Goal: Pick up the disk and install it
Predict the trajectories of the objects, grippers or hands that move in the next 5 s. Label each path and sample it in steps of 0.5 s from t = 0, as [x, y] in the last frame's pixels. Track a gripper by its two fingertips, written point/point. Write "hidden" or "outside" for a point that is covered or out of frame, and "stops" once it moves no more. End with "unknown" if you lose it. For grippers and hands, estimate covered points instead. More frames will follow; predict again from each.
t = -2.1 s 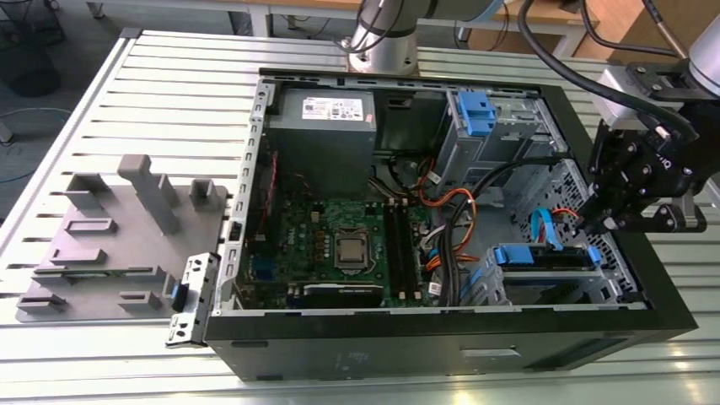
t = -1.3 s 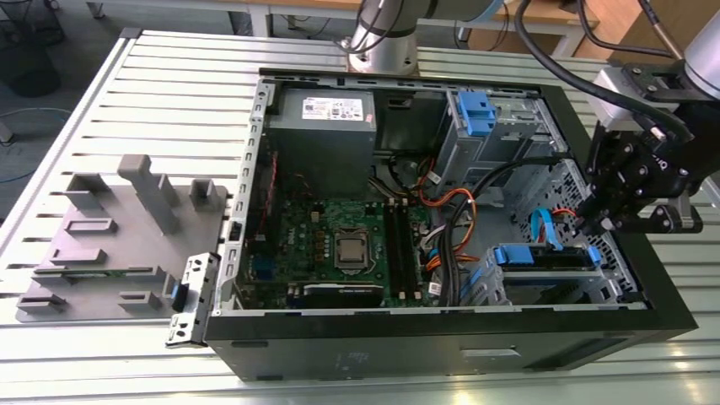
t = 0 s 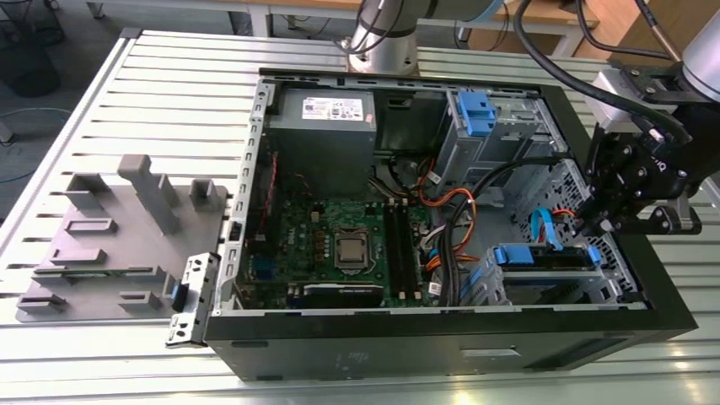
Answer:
gripper: [586, 216]/[593, 231] [588, 220]/[591, 227] [588, 221]/[591, 226] [588, 221]/[591, 226] [584, 221]/[586, 226] [578, 221]/[581, 227] [576, 223]/[579, 228] [577, 226]/[579, 232] [579, 230]/[581, 235] stops

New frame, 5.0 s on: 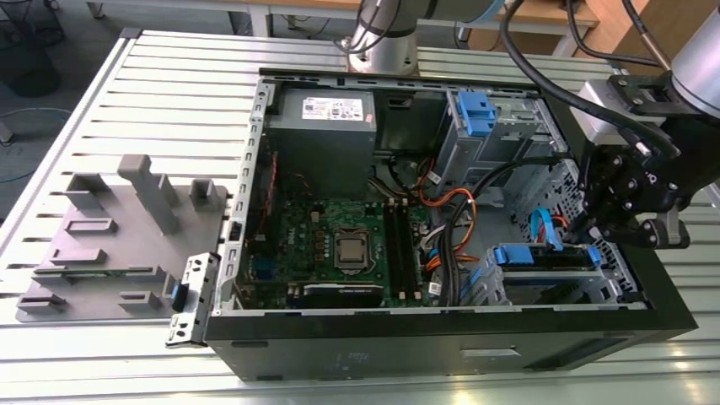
gripper: [580, 232]/[582, 237] [581, 235]/[584, 240] [583, 238]/[586, 244] [583, 240]/[586, 245] [583, 241]/[585, 246] [582, 241]/[585, 247] [581, 240]/[585, 248] [579, 236]/[587, 253] stops

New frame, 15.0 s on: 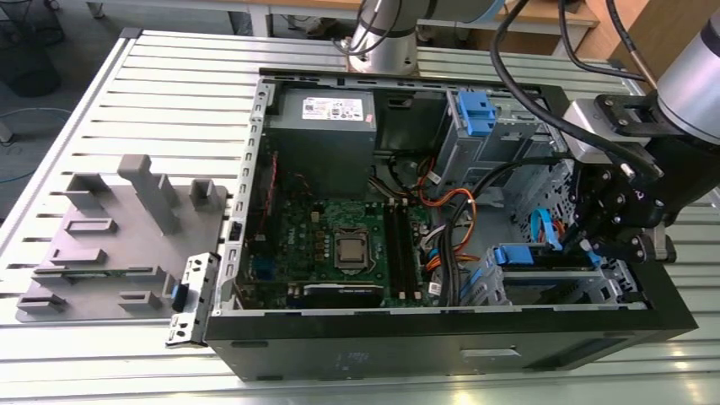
gripper: [571, 243]/[574, 249] [571, 243]/[573, 249] [570, 242]/[574, 251] [568, 238]/[576, 255] [569, 237]/[577, 254] [573, 234]/[580, 250] [578, 229]/[586, 246] [583, 224]/[591, 241] stops

